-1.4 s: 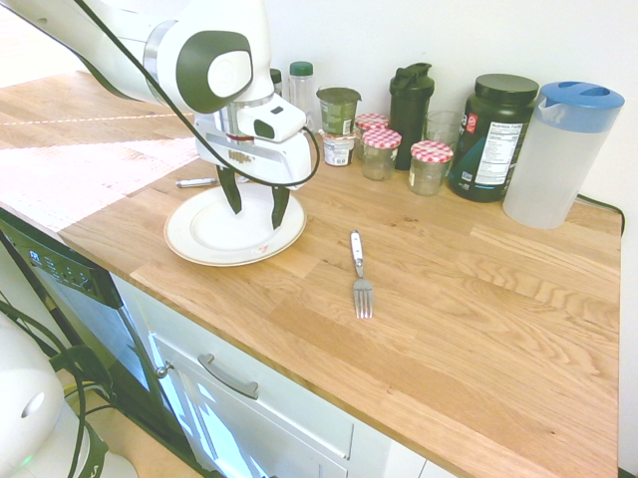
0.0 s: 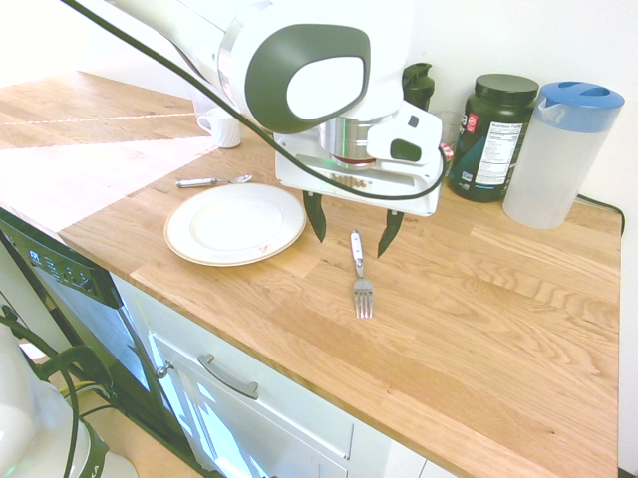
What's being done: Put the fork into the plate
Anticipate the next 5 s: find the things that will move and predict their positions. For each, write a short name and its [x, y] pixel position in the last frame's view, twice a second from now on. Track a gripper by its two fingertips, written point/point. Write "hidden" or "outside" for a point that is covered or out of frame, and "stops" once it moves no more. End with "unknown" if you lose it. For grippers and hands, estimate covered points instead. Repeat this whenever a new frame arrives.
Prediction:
fork with white handle: [360, 275] [360, 275] [360, 275] [360, 275] [360, 275] [360, 275] [364, 264] [328, 231] [268, 210] [251, 213] [251, 218]
gripper: [379, 249]/[326, 235] [387, 255]/[336, 245] [384, 256]/[336, 249] [386, 255]/[338, 248] [373, 263]/[349, 259] [366, 261]/[357, 260] [368, 253]/[364, 253] [334, 217]/[330, 217] [268, 194]/[264, 194] [257, 201]/[253, 202] [256, 206]/[252, 206]

